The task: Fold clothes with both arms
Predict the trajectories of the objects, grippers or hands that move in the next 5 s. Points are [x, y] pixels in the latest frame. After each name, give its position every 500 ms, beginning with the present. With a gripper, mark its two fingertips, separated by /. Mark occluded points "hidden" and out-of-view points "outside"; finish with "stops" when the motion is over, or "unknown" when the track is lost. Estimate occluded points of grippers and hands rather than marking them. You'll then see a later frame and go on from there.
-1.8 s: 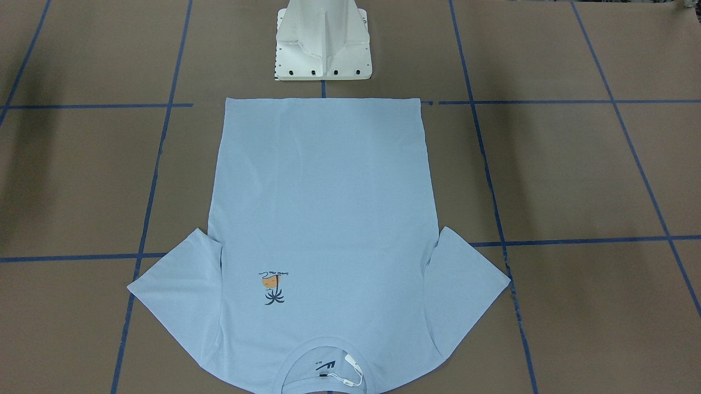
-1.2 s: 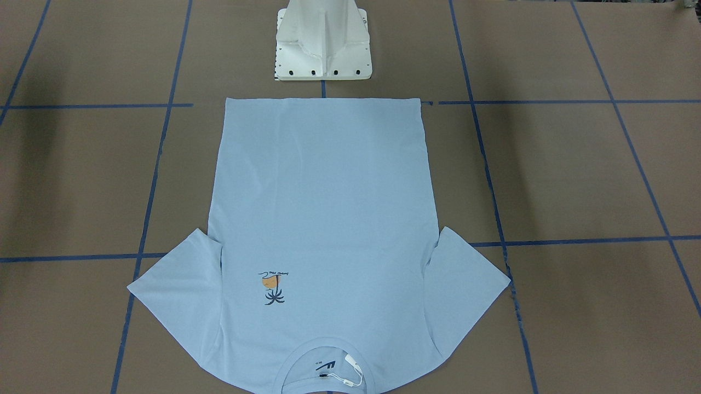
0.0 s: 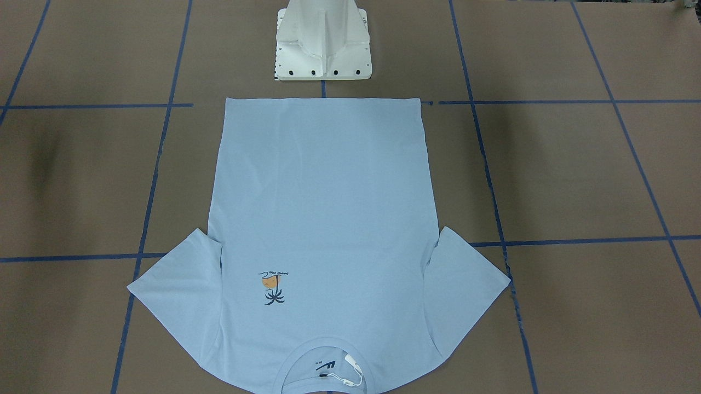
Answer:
robot's right gripper: outside [81, 216]/[35, 224] [132, 266]/[98, 270] [144, 281]/[117, 284] [142, 283]/[126, 285] [136, 284]/[132, 284] [141, 290]/[141, 290] [179, 283]/[179, 283] [243, 281]/[243, 281] [252, 284]/[252, 284] [267, 287]/[257, 285]

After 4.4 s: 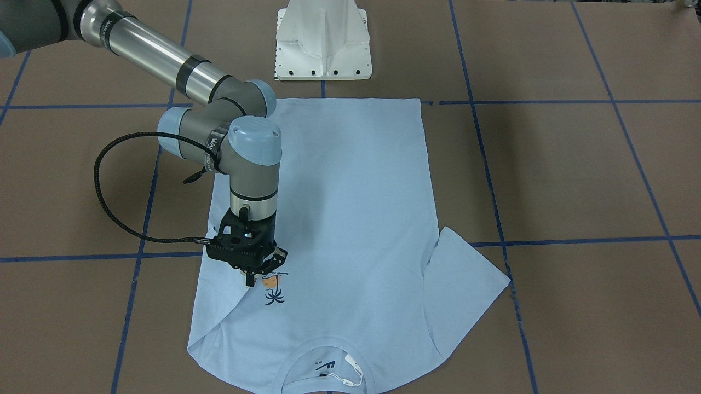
robot's left gripper: outside outside outside outside/[671, 192] [588, 244]/[558, 239] [531, 277]/[508, 276] [520, 289]/[498, 290] [510, 284]/[489, 285] [508, 283]/[488, 283] [495, 285]/[495, 285] [471, 281]/[471, 281]
robot's right gripper: [252, 283]/[252, 283] [259, 286]/[258, 285] [281, 289]/[244, 284] [198, 261]/[140, 264] [63, 241]/outside [15, 236]/outside stops

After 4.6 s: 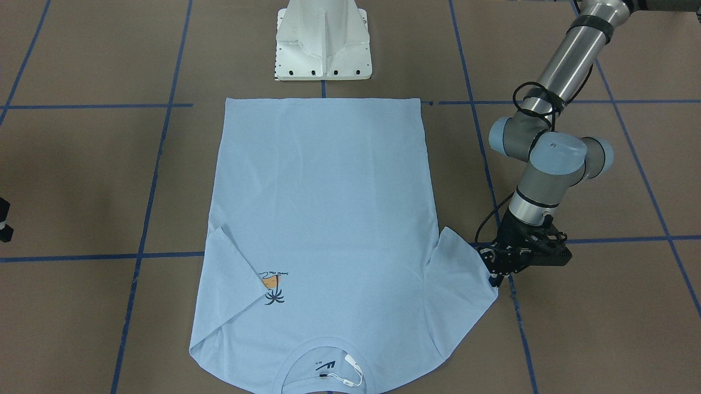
robot's left gripper: [493, 285]/[493, 285] [454, 277]/[453, 277] [408, 270]/[408, 270] [398, 279]/[397, 279] [410, 262]/[388, 262] [426, 210]/[387, 204] [419, 148]/[384, 140] [426, 105]/[395, 99] [416, 95]/[398, 94] [417, 97]/[401, 97] [419, 100]/[403, 100]
robot's right gripper: [10, 237]/outside [10, 236]/outside [10, 237]/outside [11, 237]/outside [33, 228]/outside [129, 173]/[87, 180] [192, 118]/[159, 119] [211, 88]/[181, 88] stops

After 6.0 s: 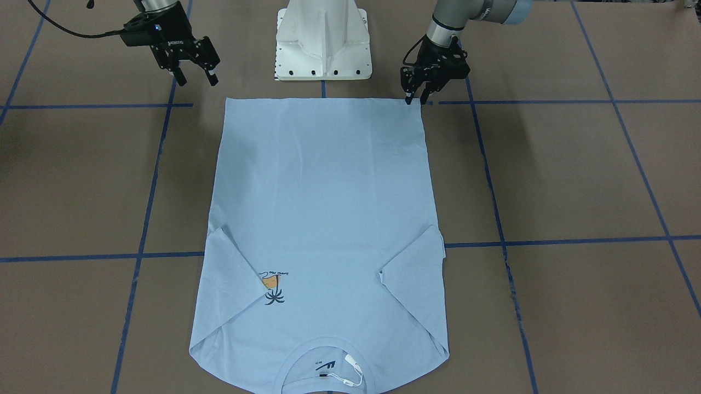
light blue t-shirt: [322, 252] [322, 252] [322, 252] [322, 252] [322, 252] [322, 252] [322, 252] [322, 252] [321, 252] [322, 226] [322, 196]
robot's left gripper: [420, 104]/[407, 104] [418, 105]/[408, 105] [414, 104]/[407, 104] [411, 103]/[410, 103] [409, 102]/[408, 102] [402, 100]/[401, 100] [401, 101]/[401, 101] [401, 100]/[400, 100] [399, 98]/[399, 98] [397, 50]/[396, 49] outside
robot's right gripper: [215, 85]/[186, 85] [216, 85]/[187, 85] [218, 86]/[190, 86] [222, 87]/[193, 87] [247, 92]/[222, 88] [245, 100]/[223, 94] [240, 105]/[220, 99] [237, 107]/[225, 103] [232, 104]/[231, 103] [218, 50]/[217, 50] [206, 27]/[205, 27]

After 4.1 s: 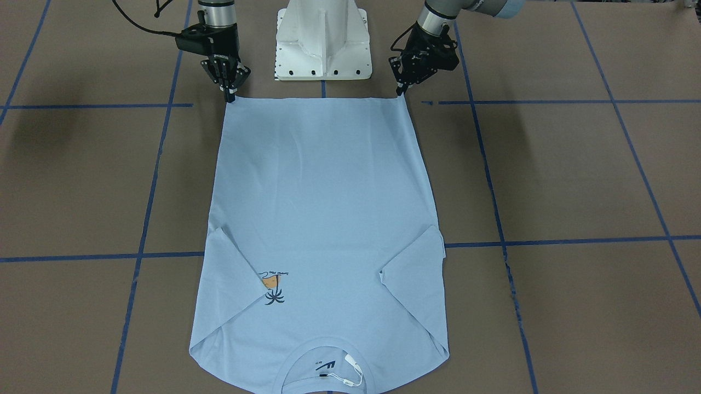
light blue t-shirt: [321, 252] [322, 221] [323, 190] [323, 176] [325, 208] [325, 219] [327, 221] stops
robot's left gripper: [399, 96]/[398, 96] [399, 31]/[399, 30] outside [443, 62]/[442, 62] [455, 137]/[454, 137] [452, 210]/[452, 210] [448, 260]/[448, 260] [451, 271]/[450, 271] [448, 270]/[445, 270] [465, 241]/[434, 237] [461, 181]/[425, 174]
robot's right gripper: [231, 101]/[231, 100] [213, 38]/[213, 38] [205, 29]/[204, 29] [195, 70]/[194, 70] [195, 137]/[194, 137] [208, 212]/[207, 211] [216, 253]/[215, 252] [214, 258]/[213, 258] [213, 261]/[209, 259] [225, 261]/[193, 253] [230, 258]/[189, 249]

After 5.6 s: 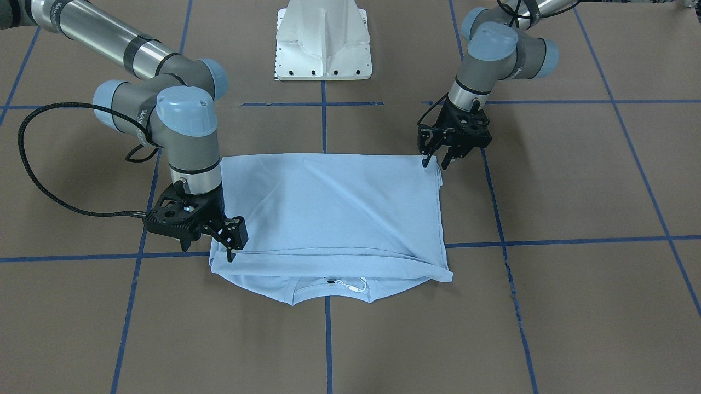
light blue t-shirt: [330, 223] [330, 223] [330, 223] [351, 235] [391, 258] [427, 278] stops
robot's left gripper: [442, 169]/[423, 166] [439, 166]/[424, 164] [432, 164]/[431, 164] [481, 203]/[481, 203] [536, 305]/[536, 305] [556, 344]/[547, 343] [561, 322]/[514, 313] [556, 318]/[508, 308] stops
robot's right gripper: [231, 258]/[189, 249] [230, 258]/[189, 249] [230, 258]/[189, 249] [230, 259]/[189, 249] [231, 258]/[190, 249] [246, 251]/[205, 242] [301, 251]/[261, 243] [332, 262]/[296, 252] [332, 258]/[305, 251] [333, 252]/[314, 247] [334, 249]/[319, 245]

